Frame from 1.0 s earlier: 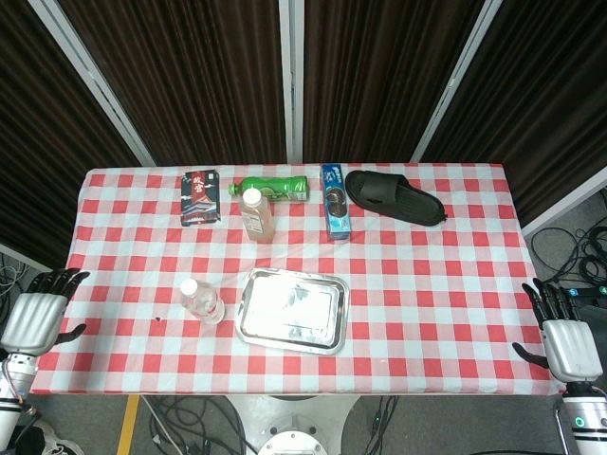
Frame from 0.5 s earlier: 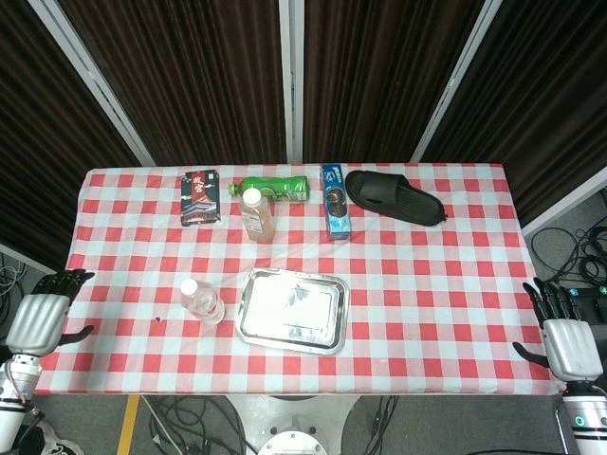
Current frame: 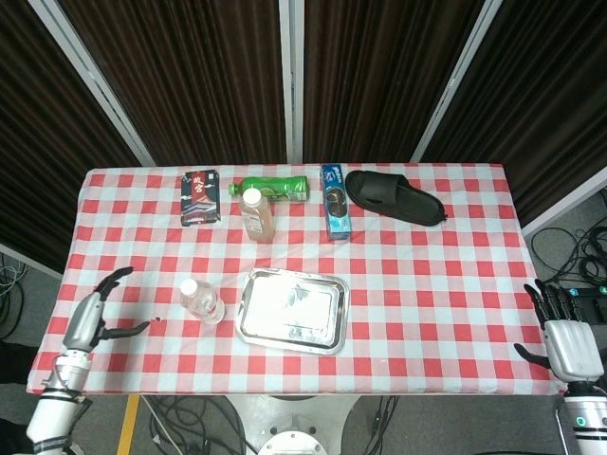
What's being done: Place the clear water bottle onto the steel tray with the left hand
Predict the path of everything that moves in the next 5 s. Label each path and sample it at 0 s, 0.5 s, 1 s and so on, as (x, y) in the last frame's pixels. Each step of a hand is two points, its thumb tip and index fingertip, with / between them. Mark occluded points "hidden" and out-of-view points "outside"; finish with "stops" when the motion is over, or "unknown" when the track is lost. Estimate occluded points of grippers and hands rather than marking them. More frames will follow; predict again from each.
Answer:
clear water bottle with white cap: (203, 301) (203, 301) (204, 301) (204, 299) (201, 282) (193, 262) (195, 255) (222, 259) (193, 246) (189, 245) (210, 259)
left robot hand: (149, 323)/(133, 269) (187, 324)/(176, 269) (209, 325)/(202, 270) (214, 314)/(212, 278) (213, 296)/(207, 263) (207, 276)/(200, 242) (210, 271)/(203, 236) (235, 272)/(228, 236) (208, 259)/(197, 224) (204, 257)/(193, 223) (224, 272)/(215, 237)

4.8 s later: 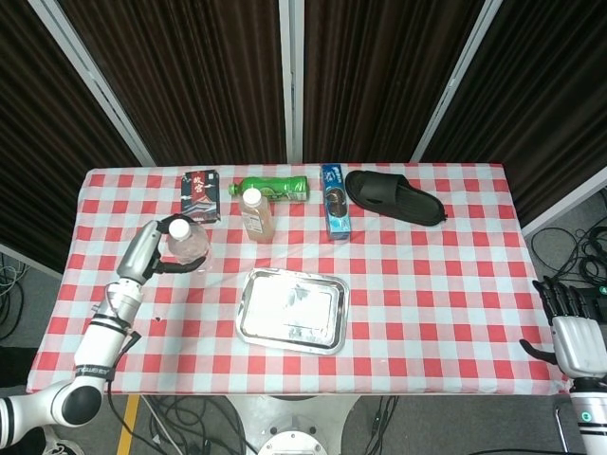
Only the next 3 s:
clear water bottle with white cap: (189, 245) (241, 282) (263, 294) (274, 302) (278, 303) (277, 304) (273, 305)
left robot hand: (205, 258)/(195, 223) (253, 293)/(245, 258) (275, 305)/(269, 270) (285, 314)/(281, 279) (284, 319)/(283, 274) (276, 306)/(274, 249) (267, 287)/(261, 224)

